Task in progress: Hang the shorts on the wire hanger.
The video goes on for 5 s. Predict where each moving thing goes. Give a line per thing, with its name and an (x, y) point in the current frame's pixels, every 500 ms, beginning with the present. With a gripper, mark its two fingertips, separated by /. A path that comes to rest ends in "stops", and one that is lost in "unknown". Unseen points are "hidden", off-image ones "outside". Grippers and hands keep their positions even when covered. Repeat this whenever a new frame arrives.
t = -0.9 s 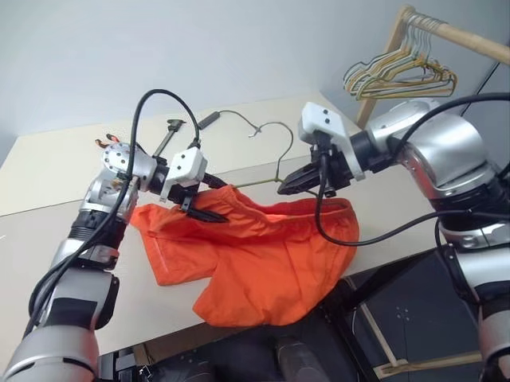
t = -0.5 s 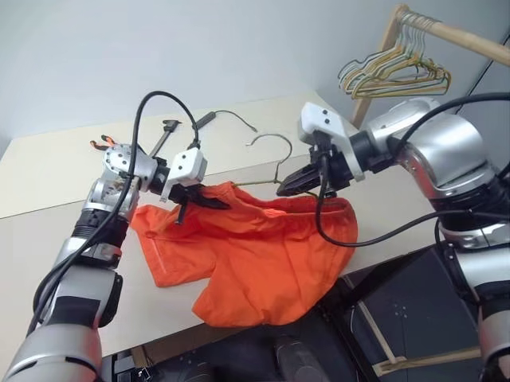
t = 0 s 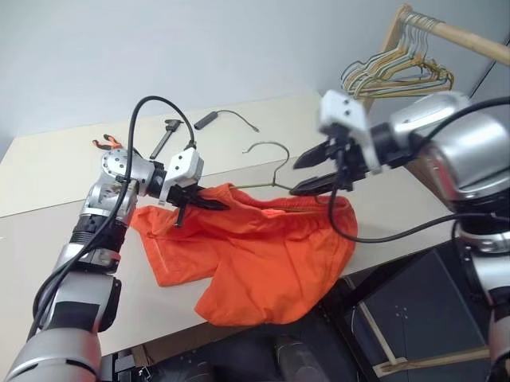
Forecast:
orange shorts: (250, 251) (250, 250) (250, 249) (249, 248) (266, 248) (354, 224) (425, 207) (448, 211) (454, 214) (456, 215) (458, 216)
green wire hanger: (274, 190) (273, 190) (271, 189) (272, 185) (320, 185) (437, 175) hidden hidden hidden hidden hidden
left gripper: (229, 206)/(229, 208) (228, 205)/(228, 208) (227, 205)/(227, 207) (226, 209)/(227, 212) (221, 121)/(230, 156) (253, 95)/(263, 128) (253, 77)/(271, 106) (247, 76)/(269, 107) (246, 79)/(267, 111) (245, 83)/(266, 115) (246, 88)/(265, 120)
right gripper: (293, 167)/(289, 193) (303, 188)/(300, 203) (314, 208)/(312, 214) (316, 221)/(314, 224) (338, 244)/(337, 247) (415, 229)/(414, 232) (476, 201)/(475, 204) (491, 200)/(491, 203) outside outside outside

